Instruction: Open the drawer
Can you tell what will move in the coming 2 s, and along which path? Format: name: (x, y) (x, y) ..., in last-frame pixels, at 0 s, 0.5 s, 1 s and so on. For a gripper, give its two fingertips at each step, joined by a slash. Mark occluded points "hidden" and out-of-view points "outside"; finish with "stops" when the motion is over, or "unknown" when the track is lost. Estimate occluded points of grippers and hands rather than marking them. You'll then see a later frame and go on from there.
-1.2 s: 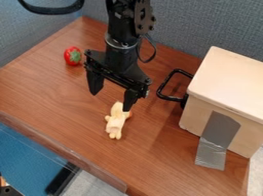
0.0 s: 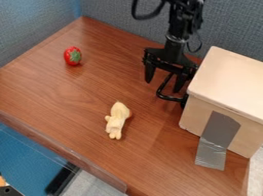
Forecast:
wooden drawer with red front and black handle: (215, 98) (215, 98) (203, 94) (183, 86) (169, 81)
black robot gripper: (148, 83)/(175, 92) (149, 92)/(172, 98) (140, 90)/(148, 92) (121, 82)/(128, 84) (109, 75)/(116, 78)

